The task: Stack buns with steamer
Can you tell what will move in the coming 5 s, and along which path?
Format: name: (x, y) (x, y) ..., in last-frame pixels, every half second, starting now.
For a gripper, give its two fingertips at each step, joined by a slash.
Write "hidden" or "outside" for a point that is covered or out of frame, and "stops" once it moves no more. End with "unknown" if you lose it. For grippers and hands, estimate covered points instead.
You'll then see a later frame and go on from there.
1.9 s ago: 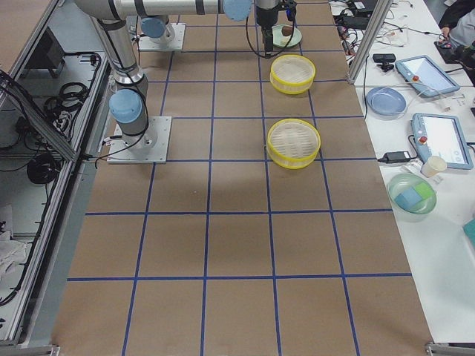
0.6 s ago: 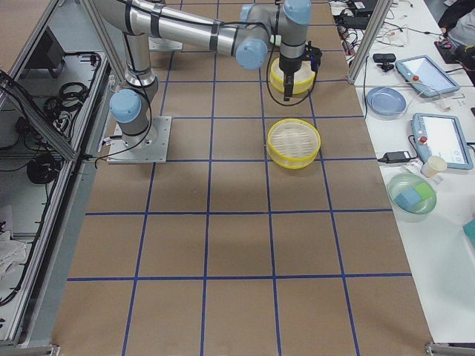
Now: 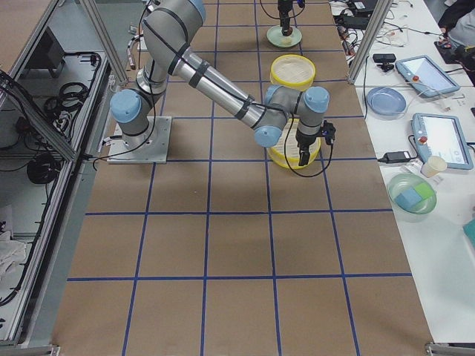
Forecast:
yellow steamer basket: (293, 143) (293, 142) (294, 140) (294, 137) (294, 125) (294, 113) (294, 98) (292, 82) (289, 69) (287, 57) (287, 53)
white bun: (286, 39) (289, 34) (292, 30) (295, 26) hidden hidden hidden hidden hidden hidden hidden
robot's left gripper: (282, 28)/(285, 36) (283, 37)/(285, 42) (286, 36)/(286, 37) (293, 27)/(294, 27) (295, 42)/(295, 43) (290, 60)/(290, 61) (289, 52)/(293, 57) (290, 22)/(295, 28) (286, 14)/(287, 23) (288, 22)/(287, 31) (286, 30)/(286, 36)
robot's right gripper: (300, 148)/(301, 165) (298, 155)/(299, 169) (295, 163)/(295, 165) (294, 153)/(294, 155) (295, 138)/(295, 140) (294, 126)/(294, 128) (293, 114)/(293, 115) (290, 97)/(290, 98) (284, 77)/(284, 78) (281, 71)/(281, 73) (283, 69)/(283, 71)

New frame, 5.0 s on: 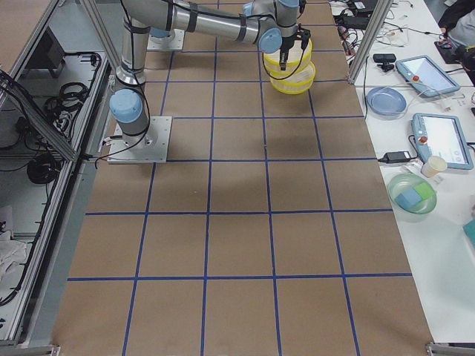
yellow steamer basket: (287, 53) (289, 56) (291, 59) (293, 62) stops
robot's left gripper: (286, 30)/(286, 36) (288, 27)/(288, 29) (290, 18)/(290, 19) (287, 10)/(288, 11) stops
robot's right gripper: (283, 69)/(283, 71) (286, 69)/(286, 70) (293, 74)/(293, 76) (291, 78)/(290, 79) (290, 78)/(289, 79) (289, 77)/(289, 78) (289, 76)/(288, 77) (288, 75)/(288, 76) (291, 72)/(288, 79) (294, 63)/(290, 74) (291, 41)/(287, 56)

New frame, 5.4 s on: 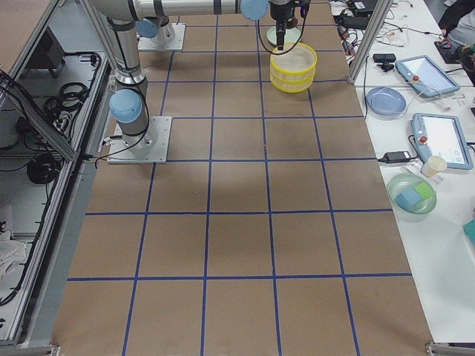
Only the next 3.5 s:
brown bun: hidden (290, 42) (290, 48) (290, 56) (290, 60) stops
robot's left gripper: (289, 24)/(290, 25) (291, 42)/(292, 42) (290, 45)/(294, 48) (288, 27)/(294, 32) outside/(282, 5) outside outside outside
robot's right gripper: (283, 34)/(281, 50) (270, 35)/(273, 51) (268, 42)/(271, 57) (267, 44)/(270, 59) (267, 43)/(271, 58) (269, 44)/(272, 58) stops

